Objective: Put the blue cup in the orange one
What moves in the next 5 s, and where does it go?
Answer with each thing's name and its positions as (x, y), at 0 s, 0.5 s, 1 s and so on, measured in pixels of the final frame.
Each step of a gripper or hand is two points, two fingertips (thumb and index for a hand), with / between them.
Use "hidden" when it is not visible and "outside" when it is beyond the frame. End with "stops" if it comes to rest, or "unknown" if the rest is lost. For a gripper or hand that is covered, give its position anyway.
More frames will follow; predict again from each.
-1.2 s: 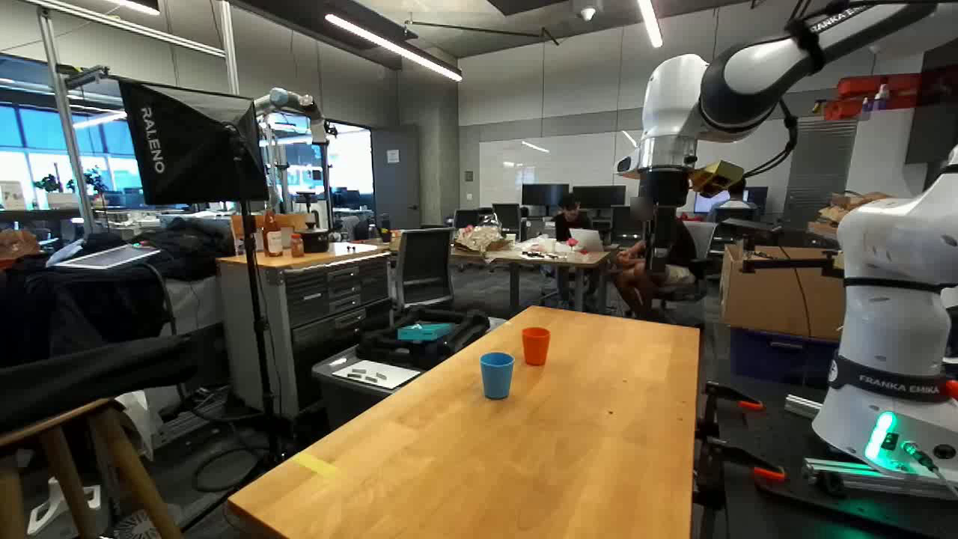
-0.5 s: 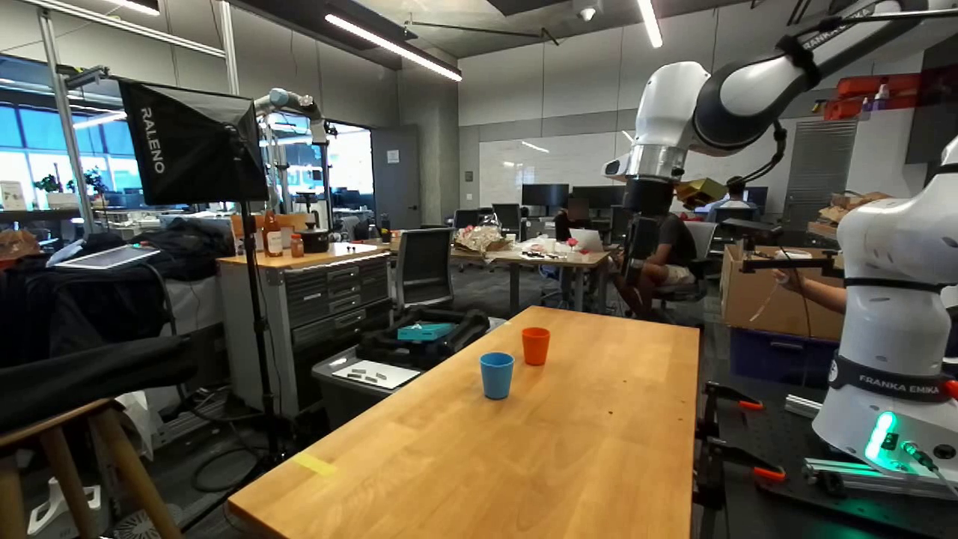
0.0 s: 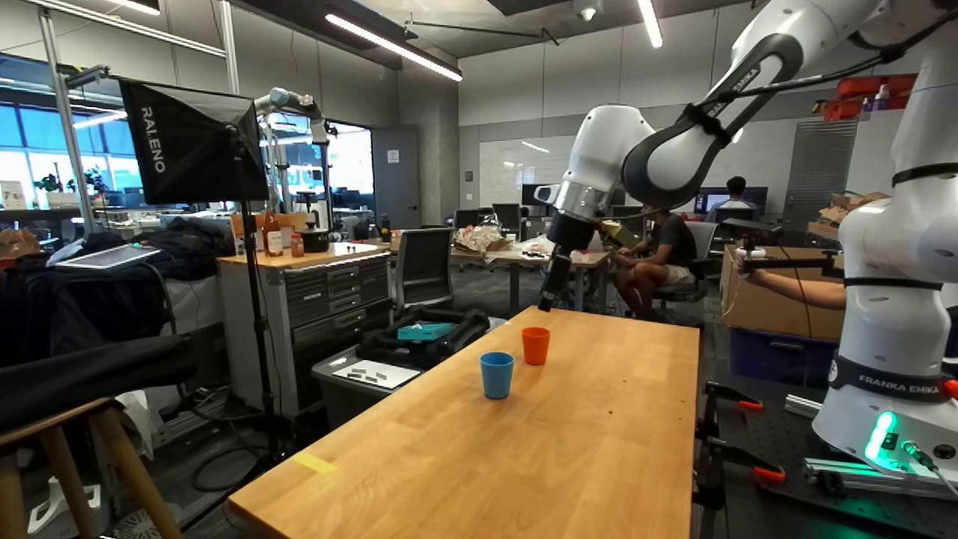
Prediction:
blue plastic cup: (497, 376) (497, 376) (497, 376) (497, 376) (497, 375) (492, 360) (488, 319) (519, 287) (547, 298) (547, 311) (536, 310)
human hand: (750, 266)/(741, 273) (733, 281)/(724, 287) (726, 291)/(716, 297) (727, 295)/(716, 300) (729, 293)/(718, 298) (745, 279)/(735, 284) (780, 271)/(771, 276) (798, 287)/(788, 293) (794, 302)/(784, 308) (783, 297)/(772, 303) (781, 298)/(771, 304)
gripper: (545, 296)/(544, 310) (503, 311)/(494, 328) (499, 344)/(490, 364) (501, 363)/(493, 385) (498, 379)/(495, 388) (488, 370)/(488, 372) (475, 318)/(474, 319) (512, 280)/(511, 281) (543, 302)/(542, 303) (539, 314)/(538, 315) (530, 311)/(529, 312)

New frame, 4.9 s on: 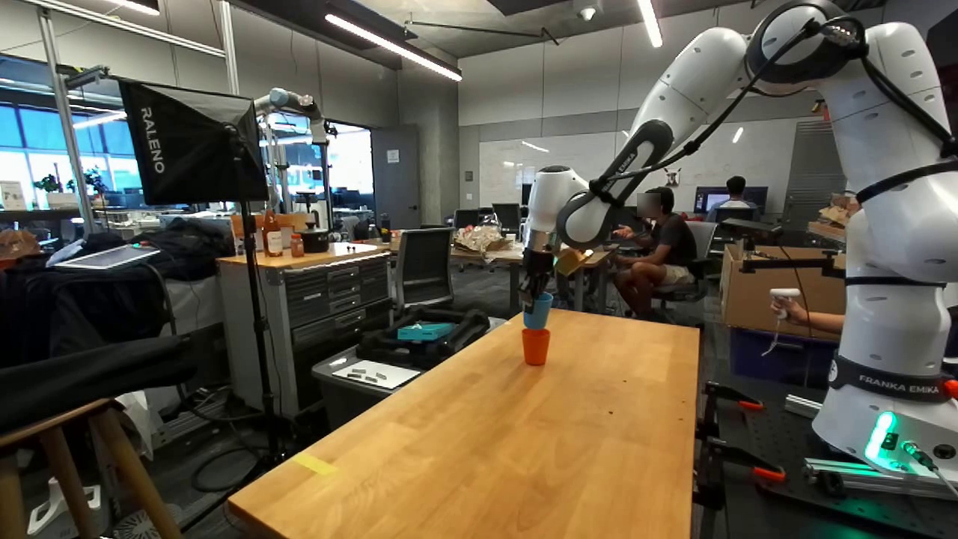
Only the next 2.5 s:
blue plastic cup: (536, 310) (538, 312) (538, 326) (537, 338) stops
human hand: (781, 298)/(771, 304) (777, 305)/(767, 311) (779, 294)/(769, 300) (789, 273)/(780, 279) (806, 259)/(797, 264) (813, 266)/(804, 271)
gripper: (530, 311)/(529, 312) (531, 310)/(530, 311) (537, 319)/(533, 322) (540, 312)/(527, 323) (538, 274)/(524, 284) (541, 259)/(526, 266)

